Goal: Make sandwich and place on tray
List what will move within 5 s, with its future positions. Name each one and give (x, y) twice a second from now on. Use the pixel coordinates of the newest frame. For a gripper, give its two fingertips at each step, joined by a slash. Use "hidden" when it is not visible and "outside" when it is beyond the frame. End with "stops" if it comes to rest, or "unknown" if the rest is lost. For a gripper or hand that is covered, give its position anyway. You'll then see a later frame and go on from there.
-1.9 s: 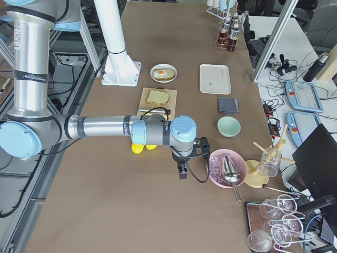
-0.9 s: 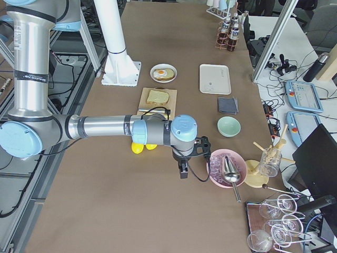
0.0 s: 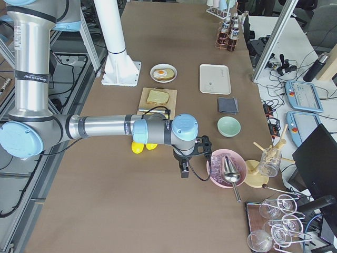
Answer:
robot's right gripper: (181, 155)/(183, 173) (181, 155)/(183, 174) (181, 155)/(183, 174) (181, 155)/(183, 173) (181, 154)/(183, 173) (181, 154)/(183, 173) (181, 154)/(184, 172) (188, 144)/(193, 162) (198, 128)/(205, 145) (200, 118)/(207, 135) (203, 109)/(210, 126)

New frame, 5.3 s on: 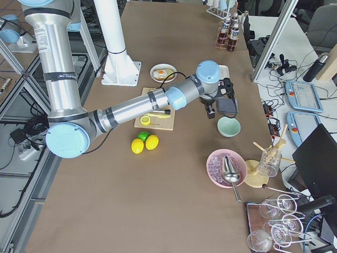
plain bread slice: (157, 97) (157, 97) (157, 97) (157, 97) (157, 97) (157, 97) (157, 97) (157, 97) (157, 97) (159, 91) (162, 85)
robot's left gripper: (205, 2)/(204, 4) (201, 15)/(200, 16) (196, 24)/(196, 26) stops
robot's right gripper: (204, 101)/(210, 117) (203, 90)/(205, 106) (189, 91)/(189, 106) (177, 91)/(177, 105) (167, 90)/(167, 103) (161, 92)/(161, 104) (159, 95)/(159, 103) (157, 98)/(157, 105) (157, 100)/(157, 105) (158, 99)/(158, 100) (161, 87)/(161, 88)

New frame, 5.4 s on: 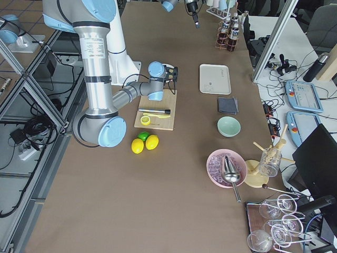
plain bread slice: (163, 81) (165, 76) (165, 73) (164, 71) stops
robot's left gripper: (197, 26)/(197, 28) (197, 26)/(198, 28) (198, 27)/(198, 29) (198, 27)/(198, 29) (198, 27)/(198, 29) (196, 29)/(197, 31) (190, 39)/(190, 41) (180, 50)/(180, 52) (173, 58)/(173, 59) (168, 62)/(168, 64) (165, 64)/(165, 66)
robot's right gripper: (165, 78)/(165, 78) (165, 72)/(165, 73) (165, 72)/(165, 73) (163, 74)/(163, 75) (164, 71)/(164, 78) (170, 65)/(169, 77) (183, 68)/(181, 81) (192, 79)/(191, 92) (195, 85)/(195, 98) stops

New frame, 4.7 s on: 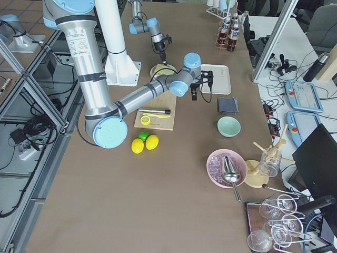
plain bread slice: (164, 71) (164, 71) (164, 69) (165, 68) (167, 66) (179, 65) (191, 64) (201, 65) (210, 69) (218, 72) (218, 74)
round white plate: (163, 73) (163, 73) (164, 72) (164, 71) (167, 69) (179, 68) (191, 67) (201, 68) (209, 72) (218, 75) (218, 77)
bread slice with fried egg: (164, 74) (164, 74) (164, 73) (164, 71) (167, 70) (179, 69) (191, 68) (201, 69) (209, 73) (218, 76) (218, 78)
robot's left gripper: (166, 63)/(166, 65) (165, 65)/(165, 66) (164, 66)/(164, 67) (164, 66)/(164, 66) (166, 62)/(166, 62) (172, 58)/(172, 58) (182, 58)/(182, 58) (196, 62)/(196, 62) (208, 66)/(208, 66) (211, 68)/(211, 68) (209, 70)/(209, 70)

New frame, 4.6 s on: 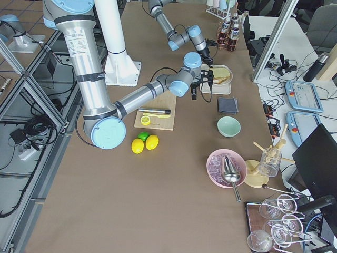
robot's left gripper: (211, 68)/(211, 68) (208, 70)/(209, 70) (209, 62)/(213, 65) (211, 49)/(213, 52) (215, 33)/(216, 35) (215, 19)/(216, 21) (206, 10)/(205, 13) (200, 2)/(197, 5) outside outside outside
robot's right gripper: (194, 85)/(194, 98) (196, 85)/(196, 98) (197, 84)/(197, 98) (201, 85)/(202, 98) (207, 91)/(207, 105) (203, 104)/(204, 117) (196, 128)/(200, 143) (185, 150)/(191, 167) (178, 160)/(183, 178) (171, 161)/(175, 179) (167, 163)/(171, 182)

